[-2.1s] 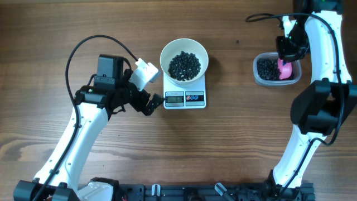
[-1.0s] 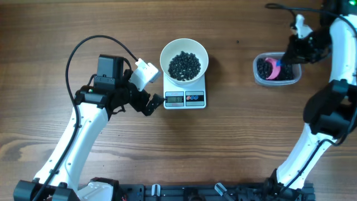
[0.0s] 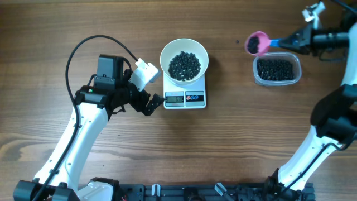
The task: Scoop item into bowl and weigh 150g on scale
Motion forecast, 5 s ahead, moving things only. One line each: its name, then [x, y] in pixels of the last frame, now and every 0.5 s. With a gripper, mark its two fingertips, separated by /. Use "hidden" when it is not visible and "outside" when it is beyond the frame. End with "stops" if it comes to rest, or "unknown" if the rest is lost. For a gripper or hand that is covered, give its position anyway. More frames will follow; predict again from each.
pink scoop with blue handle: [262, 44] [213, 49] [195, 44] [189, 36] [188, 35] [188, 35] [188, 36] [226, 41] [273, 48] [291, 68] [276, 69]
robot's right gripper: [276, 43]/[276, 43] [227, 45]/[227, 45] [199, 44]/[200, 44] [194, 39]/[195, 39] [194, 40]/[195, 39] [196, 37]/[197, 36] [197, 38]/[197, 37] [213, 31]/[214, 31] [279, 46]/[280, 46] [294, 64]/[295, 64] [279, 66]/[280, 66]

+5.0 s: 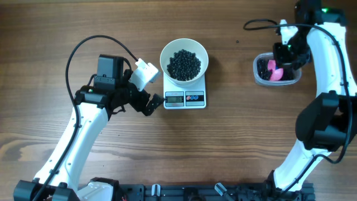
pink scoop with blue handle: [276, 69] [271, 69] [274, 69] [283, 69] [265, 59] [226, 42] [209, 37] [198, 37] [202, 35] [257, 34] [290, 56]
robot's right gripper: [279, 66]/[280, 66] [266, 70]/[267, 70] [280, 71]/[281, 71] [298, 73]/[298, 73] [284, 62]/[284, 62] [239, 44]/[240, 44] [206, 48]/[207, 47] [201, 42]/[201, 42] [202, 42]/[202, 42] [271, 39]/[272, 39] [296, 57]/[297, 57]

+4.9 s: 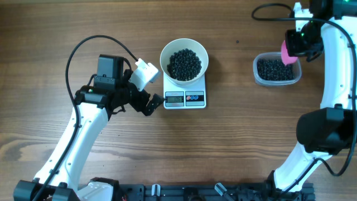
pink scoop with blue handle: [289, 52] [291, 70] [283, 71] [279, 71] [275, 70] [276, 66] [278, 62] [249, 48] [218, 38] [196, 40] [192, 35]
robot's right gripper: [294, 54]/[295, 54] [292, 71]/[293, 70] [279, 74]/[280, 74] [272, 74]/[273, 74] [281, 74]/[282, 74] [303, 76]/[303, 76] [295, 69]/[295, 70] [256, 54]/[257, 54] [225, 43]/[225, 43] [204, 47]/[204, 47] [200, 41]/[201, 40]

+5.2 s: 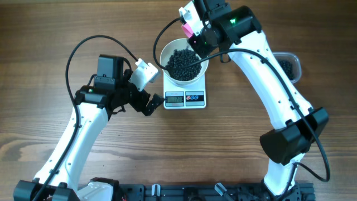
pink scoop with blue handle: [191, 34] [193, 31] [256, 36] [281, 53] [288, 70] [281, 70] [271, 71] [272, 71] [277, 70] [281, 67] [267, 58]
robot's right gripper: [201, 41]/[201, 40] [204, 39]/[205, 38] [266, 44]/[267, 44] [293, 62]/[294, 62] [291, 73]/[292, 73] [285, 72]/[286, 72] [269, 75]/[269, 75] [273, 76]/[273, 76] [287, 74]/[287, 74] [290, 73]/[291, 73] [279, 67]/[280, 67]

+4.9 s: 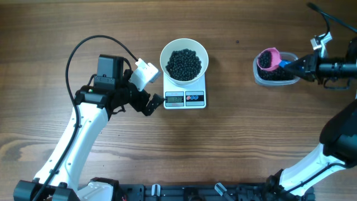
pink scoop with blue handle: [273, 60] [243, 50] [219, 45] [196, 48] [192, 42] [195, 37] [214, 28] [233, 17] [206, 12] [190, 35] [187, 45]
robot's right gripper: [284, 68]/[284, 68] [255, 55]/[256, 56] [223, 48]/[223, 48] [206, 56]/[207, 56] [202, 51]/[203, 50] [201, 47]/[202, 46] [231, 31]/[232, 31] [245, 28]/[245, 28] [209, 21]/[210, 20] [196, 44]/[197, 43] [193, 52]/[193, 52]

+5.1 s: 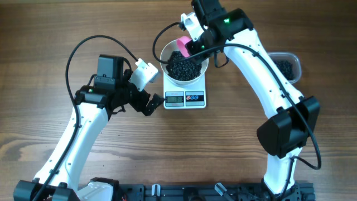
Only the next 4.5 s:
pink scoop with blue handle: [186, 47] [191, 46] [186, 51] [178, 58] [173, 65] [182, 54] [205, 48] [239, 47] [274, 48] [288, 66]
robot's right gripper: [195, 53]/[196, 52] [201, 52]/[202, 52] [196, 57]/[197, 56] [190, 64]/[191, 63] [183, 69]/[184, 69] [194, 57]/[195, 56] [213, 53]/[214, 53] [242, 51]/[243, 51] [290, 55]/[290, 55] [295, 68]/[296, 68]

